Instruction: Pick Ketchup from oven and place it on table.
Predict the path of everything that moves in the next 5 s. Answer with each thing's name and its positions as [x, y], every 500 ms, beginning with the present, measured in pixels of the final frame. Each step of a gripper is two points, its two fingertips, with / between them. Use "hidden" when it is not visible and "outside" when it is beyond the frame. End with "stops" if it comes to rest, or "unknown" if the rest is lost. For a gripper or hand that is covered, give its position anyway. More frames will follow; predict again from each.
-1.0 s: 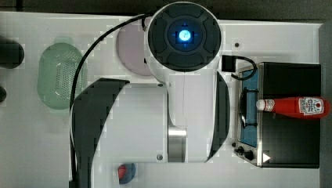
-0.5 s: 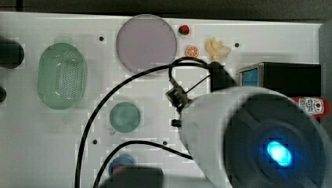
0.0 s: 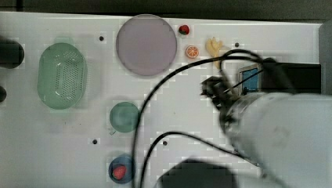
red ketchup bottle: hidden hidden hidden [294, 107] [293, 108] [293, 108] [276, 101] [234, 83] [200, 68] hidden hidden
gripper: [232, 129]/[210, 93] [268, 117]/[257, 85] [302, 116]/[298, 86] [310, 118]/[310, 89] [302, 124]/[302, 99] [308, 119]/[309, 99] [304, 120]/[304, 102] [288, 97]/[285, 73] [223, 70]/[213, 47] [184, 80]/[171, 62] [169, 99]/[157, 85]

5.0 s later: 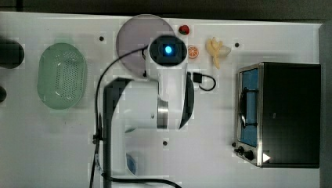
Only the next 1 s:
gripper: [170, 101]/[157, 87] [180, 108]/[169, 95] [188, 118]/[176, 102]

